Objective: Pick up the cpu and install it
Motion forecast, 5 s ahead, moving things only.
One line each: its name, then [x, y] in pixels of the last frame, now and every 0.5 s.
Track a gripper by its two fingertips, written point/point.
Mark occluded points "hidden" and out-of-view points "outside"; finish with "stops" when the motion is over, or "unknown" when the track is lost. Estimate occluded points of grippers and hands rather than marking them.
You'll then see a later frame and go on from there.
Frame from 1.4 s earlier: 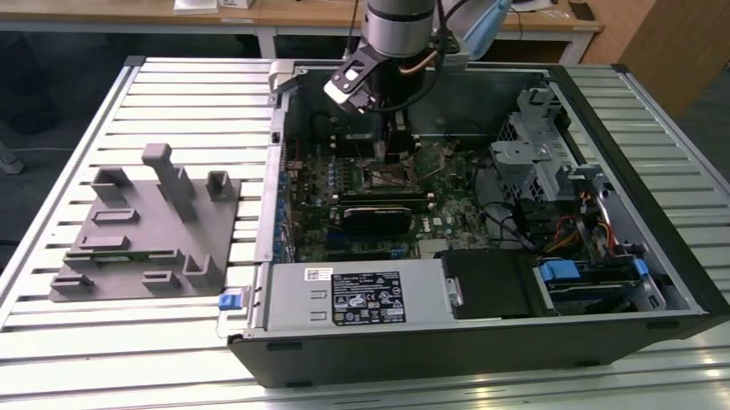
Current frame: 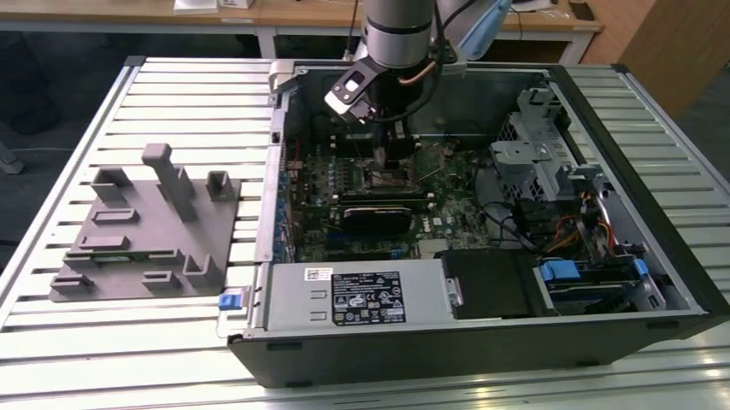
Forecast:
silver square CPU: [389, 157] [388, 160] [387, 163] [387, 166] [387, 168] stops
gripper: [391, 171]/[387, 152] [390, 173]/[386, 154] [389, 176]/[385, 157] [388, 179]/[385, 160] [387, 181]/[384, 161] [386, 182]/[383, 163] stops

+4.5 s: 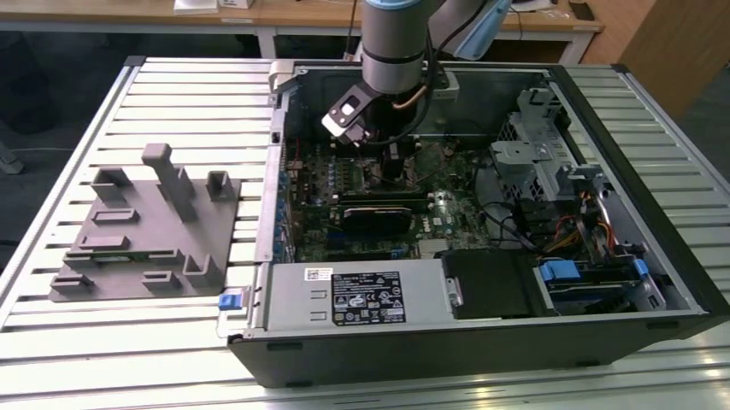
gripper: [387, 187]/[384, 168] [387, 187]/[384, 168] [387, 188]/[384, 168] [387, 188]/[384, 167] [387, 189]/[384, 166] [387, 186]/[384, 164] [387, 183]/[384, 165] [386, 178]/[385, 168] [385, 172]/[385, 171] stops

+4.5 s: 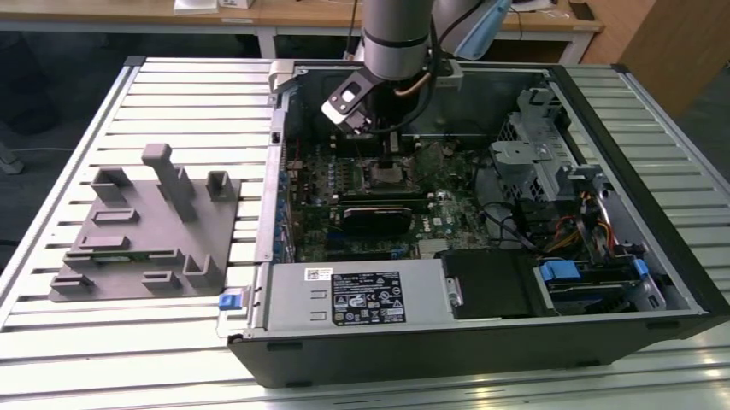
gripper: [385, 170]/[385, 170] [386, 169]/[385, 169] [386, 168]/[386, 167] [386, 166]/[386, 166] [386, 162]/[386, 162] [387, 154]/[387, 154] [388, 150]/[388, 150] [389, 154]/[389, 154] [396, 154]/[396, 154] [402, 152]/[402, 152] [406, 152]/[406, 152]

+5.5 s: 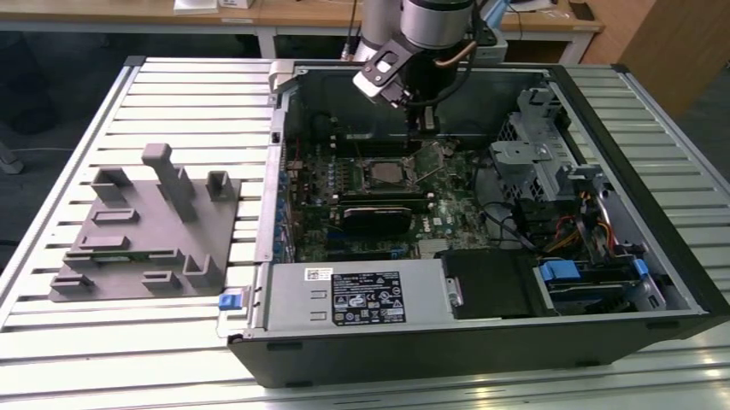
gripper: [413, 152]/[413, 152] [418, 153]/[418, 152] [423, 152]/[423, 152] [428, 152]/[428, 151] [432, 152]/[432, 151] [435, 152]/[435, 151] [437, 152]/[437, 152] [440, 152]/[440, 152] [444, 152]/[444, 152] [447, 152]/[447, 152] [451, 151]/[451, 151]

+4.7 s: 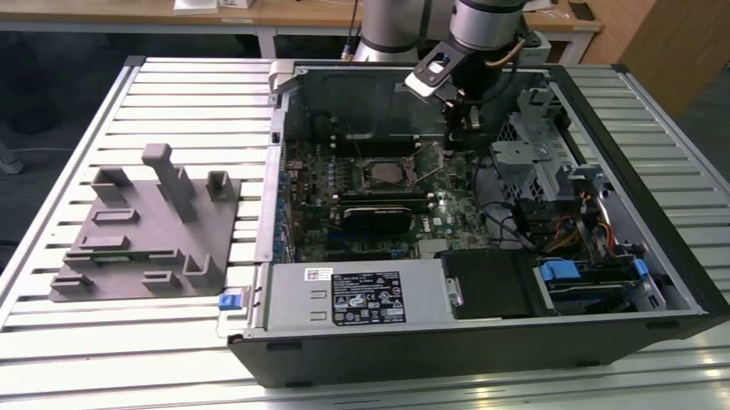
metal CPU socket load plate: [428, 163] [428, 163] [428, 163] [428, 163] [428, 163] [427, 163] [425, 161] [422, 160] [417, 158] [413, 157] [410, 157]
gripper: [449, 152]/[449, 151] [452, 151]/[452, 151] [452, 153]/[452, 152] [452, 155]/[452, 155] [451, 158]/[451, 157] [447, 157]/[447, 157] [444, 157]/[443, 156] [440, 157]/[440, 156] [433, 157]/[433, 157] [427, 157]/[427, 157] [423, 159]/[423, 158]

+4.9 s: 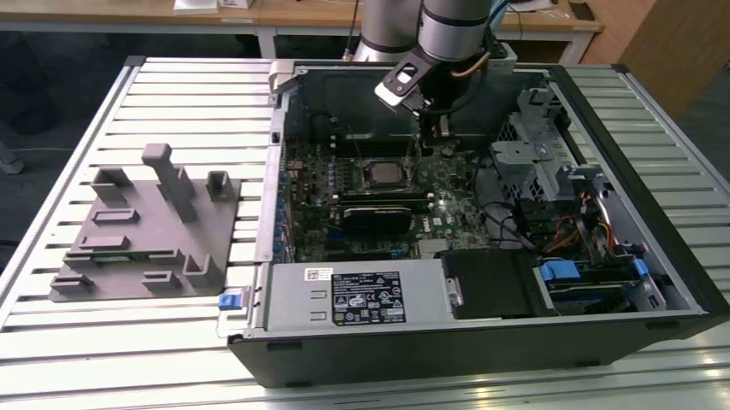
metal CPU socket load plate: [411, 157] [407, 157] [399, 162] [387, 171] stops
gripper: [424, 158]/[424, 158] [421, 160]/[420, 160] [417, 161]/[417, 161] [413, 163]/[413, 162] [404, 164]/[404, 164] [395, 165]/[395, 164] [387, 165]/[387, 165] [380, 166]/[380, 166] [376, 169]/[376, 168] stops

